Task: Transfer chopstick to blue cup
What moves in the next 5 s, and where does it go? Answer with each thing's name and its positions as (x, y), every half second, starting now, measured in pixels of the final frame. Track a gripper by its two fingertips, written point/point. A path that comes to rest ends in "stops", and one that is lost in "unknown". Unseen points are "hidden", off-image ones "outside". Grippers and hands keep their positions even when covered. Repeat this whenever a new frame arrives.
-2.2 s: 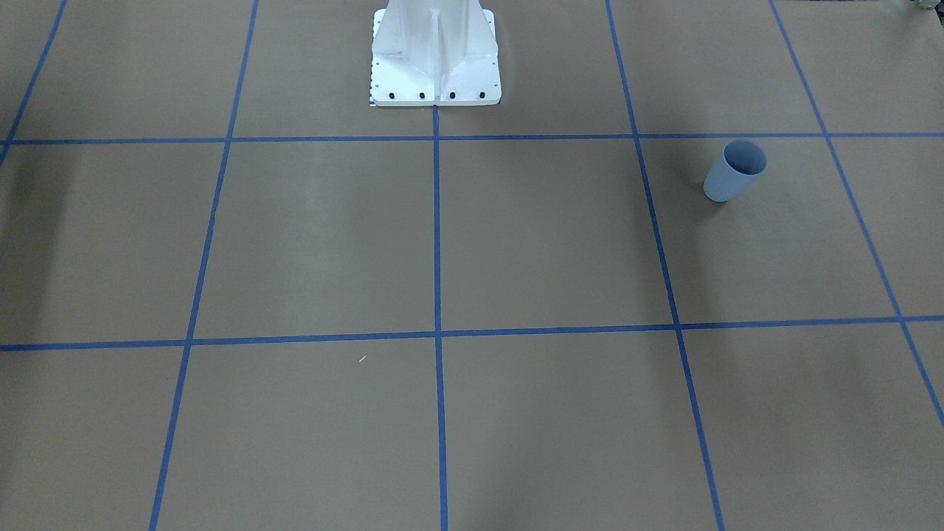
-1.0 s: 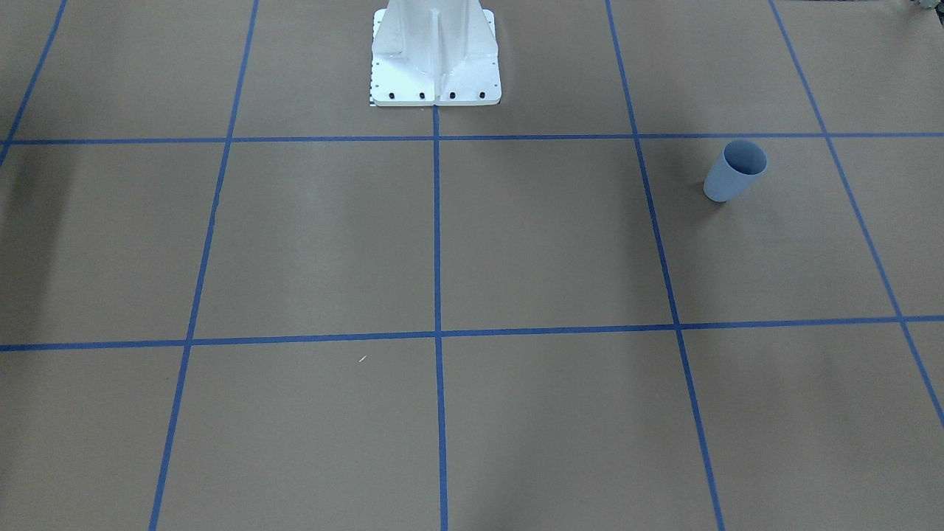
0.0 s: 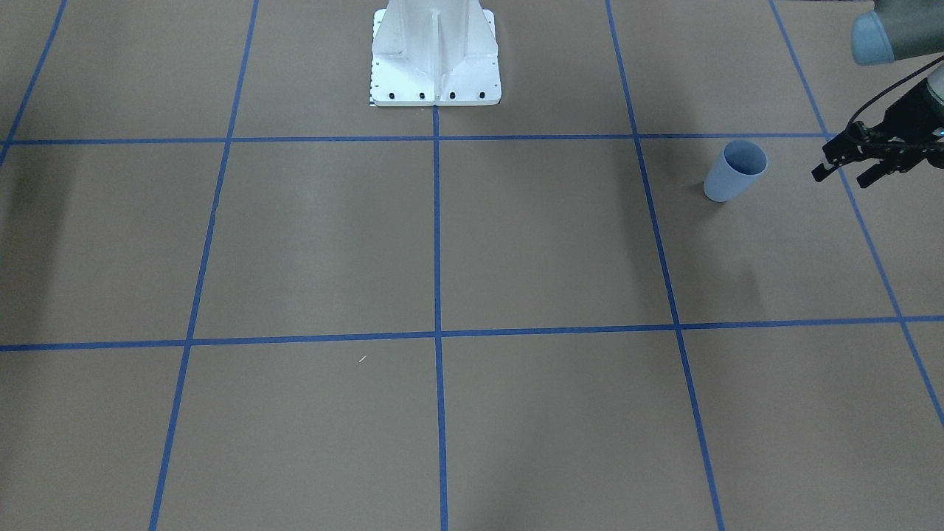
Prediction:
blue cup: (735, 171) (735, 171) (734, 171) (732, 172) (731, 172) (678, 193) (591, 228) (511, 258) (487, 261) (463, 264) (441, 267)
robot's left gripper: (859, 188)/(816, 181) (804, 182)/(763, 176) (794, 175)/(754, 167) (780, 174)/(744, 166) (754, 171)/(751, 170) (732, 168)/(730, 167) (637, 221)/(635, 221) (505, 260)/(502, 260) (468, 267)/(465, 267) (463, 260)/(459, 261) (483, 252)/(435, 256)

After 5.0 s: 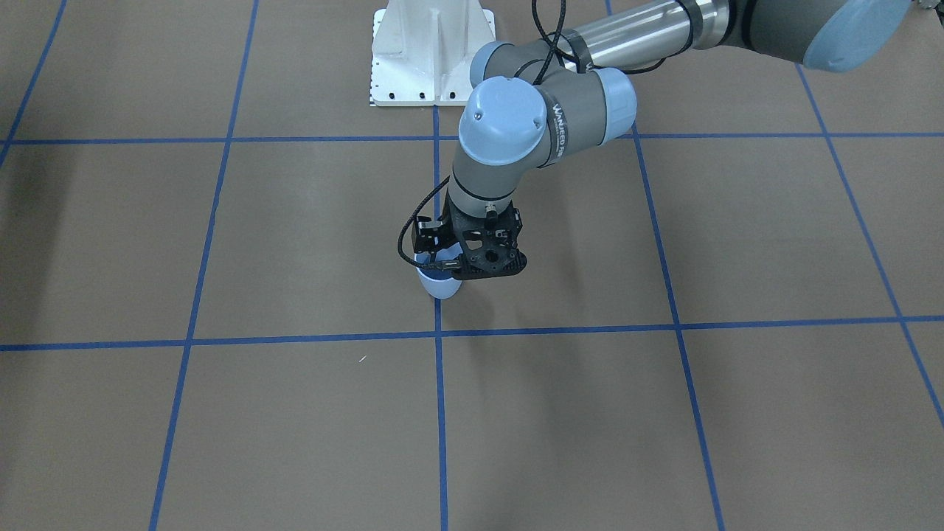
robot's left gripper: (481, 253)/(436, 256) (513, 250)/(453, 253) (520, 249)/(460, 251) (528, 249)/(469, 252) (534, 248)/(476, 252) (537, 248)/(479, 252) (538, 247)/(480, 251) (534, 241)/(477, 244) stops

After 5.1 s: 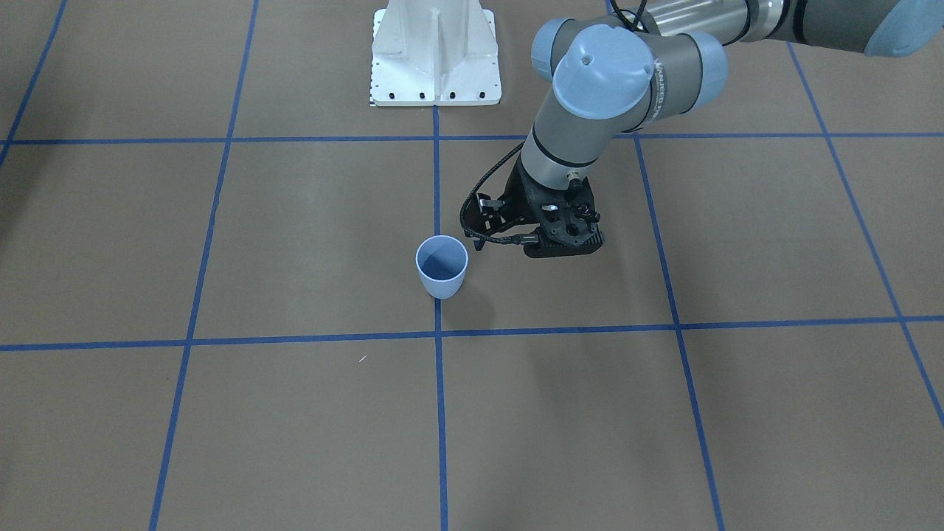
pink chopstick: hidden hidden hidden hidden hidden hidden (23, 295) (120, 281) (240, 276) (360, 272) (417, 268)
robot's left gripper: (536, 240)/(479, 243) (535, 240)/(478, 243) (537, 240)/(480, 243) (539, 239)/(482, 241) (541, 239)/(484, 242) (552, 240)/(495, 243) (623, 270)/(564, 269) (675, 281)/(615, 280) (722, 286)/(662, 283) (779, 294)/(718, 289) (801, 300)/(740, 295)
robot's right gripper: outside outside outside outside outside outside outside (136, 287)/(128, 287) (317, 261)/(309, 261) (404, 274)/(397, 274) (433, 270)/(426, 271)

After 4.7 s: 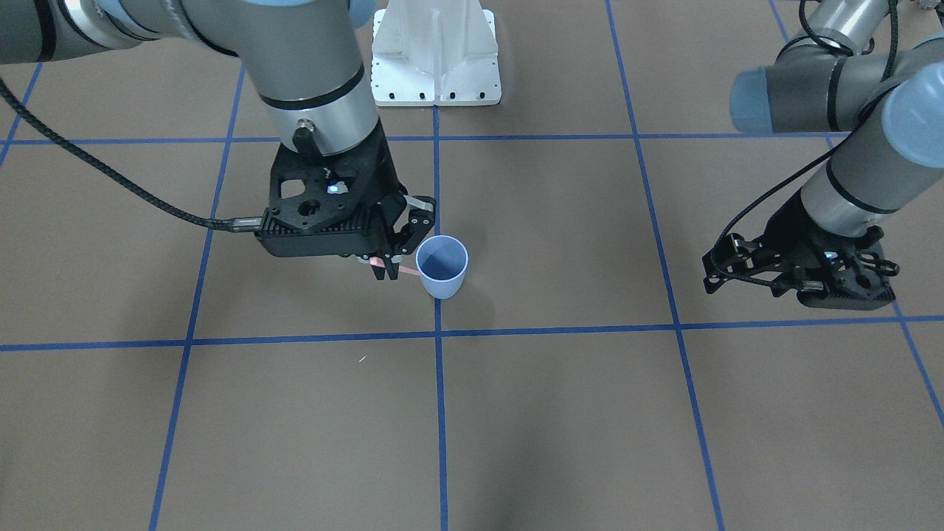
pink chopstick: (404, 270) (424, 267) (437, 267) (439, 272) stops
robot's left gripper: (790, 297)/(729, 292) (804, 301)/(743, 296) (805, 302)/(744, 297) (805, 303)/(744, 299) (805, 304)/(745, 300) (813, 304)/(751, 298) (892, 306)/(827, 295) outside outside outside outside
robot's right gripper: (421, 273)/(414, 273) (434, 268)/(428, 269) (435, 266)/(429, 266) (434, 261)/(428, 261) (444, 255)/(421, 258) (401, 249)/(335, 254) (147, 247)/(68, 253) outside outside outside outside

